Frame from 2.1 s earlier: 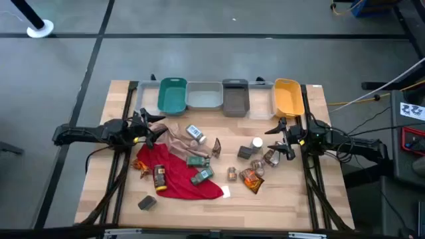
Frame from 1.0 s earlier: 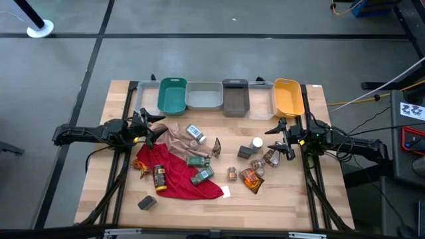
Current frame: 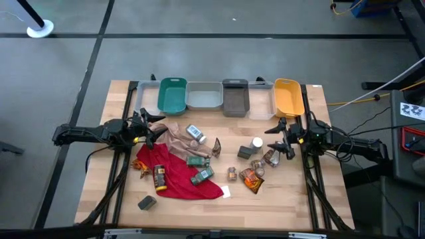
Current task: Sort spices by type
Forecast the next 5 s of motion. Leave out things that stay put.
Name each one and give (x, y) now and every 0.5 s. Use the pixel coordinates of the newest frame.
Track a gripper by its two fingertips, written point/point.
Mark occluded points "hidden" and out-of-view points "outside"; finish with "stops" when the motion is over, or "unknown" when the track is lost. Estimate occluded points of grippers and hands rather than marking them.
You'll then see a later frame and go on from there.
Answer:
white-capped spice bottle: (256, 145) (256, 145) (256, 145) (256, 145) (256, 145) (256, 145) (256, 145) (256, 145) (256, 145) (259, 135) hidden
robot's right gripper: (267, 145)/(264, 133) (266, 142)/(265, 131) (265, 135)/(266, 125) (261, 135)/(262, 124) (257, 141)/(258, 131) (255, 146)/(256, 136) (256, 150)/(257, 140) (255, 151)/(256, 140) (255, 149)/(255, 142) (260, 138)/(260, 130) (267, 119)/(269, 112)

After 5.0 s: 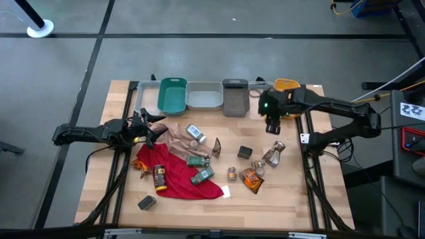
robot's right gripper: (267, 119)/(269, 112) (264, 96)/(267, 89) (258, 94)/(262, 88) (257, 95)/(260, 89) (257, 95)/(260, 89) (258, 94)/(263, 86) (261, 93)/(266, 84) (260, 90)/(265, 82) (240, 106)/(243, 100) (221, 129)/(227, 121) (216, 145)/(223, 138)

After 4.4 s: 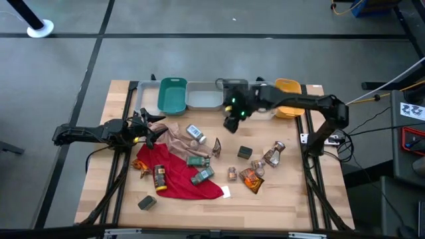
robot's right gripper: (224, 126)/(230, 118) (216, 141)/(224, 134) (214, 151)/(222, 143) (216, 151)/(220, 147) (225, 141)/(226, 141) (243, 121)/(243, 121) (279, 98)/(279, 98) (284, 90)/(284, 89) (281, 93)/(281, 93) stops

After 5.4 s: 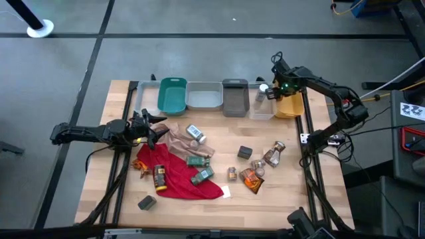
robot's right gripper: (278, 96)/(284, 95) (282, 97)/(289, 95) (276, 109)/(282, 105) (273, 139)/(276, 132) (277, 150)/(277, 143) (279, 153)/(277, 146) (279, 153)/(277, 146) (277, 154)/(275, 147) (276, 153)/(275, 151) (276, 153)/(276, 153) (275, 143)/(275, 142)

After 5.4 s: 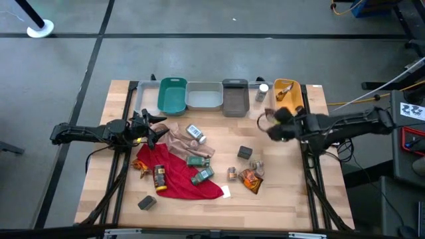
brown and silver spice bag: (274, 118) hidden hidden hidden hidden hidden (286, 91) stops
robot's right gripper: (276, 116)/(277, 116) (280, 92)/(281, 92) (281, 82)/(281, 82) (280, 81)/(280, 81) (280, 82)/(281, 82) (280, 83)/(280, 83) (278, 83)/(282, 83) (280, 81)/(285, 80) (267, 90)/(271, 88) (254, 118)/(256, 114) (247, 138)/(249, 133)

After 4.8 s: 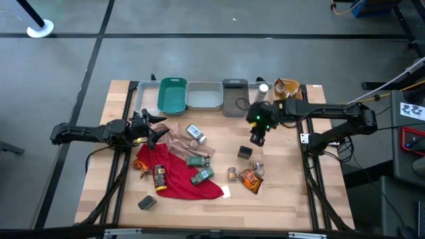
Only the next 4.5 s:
dark green spice box: (245, 153) (245, 153) (245, 153) (245, 153) (245, 153) (240, 150) (225, 132) (211, 107) (211, 101) (212, 99)
robot's right gripper: (250, 133)/(252, 128) (242, 142)/(245, 136) (239, 152)/(243, 142) (242, 153)/(245, 143) (243, 154)/(246, 145) (240, 151)/(241, 147) (224, 132)/(225, 127) (210, 101)/(212, 97) (209, 95)/(210, 91) (211, 101)/(212, 97)

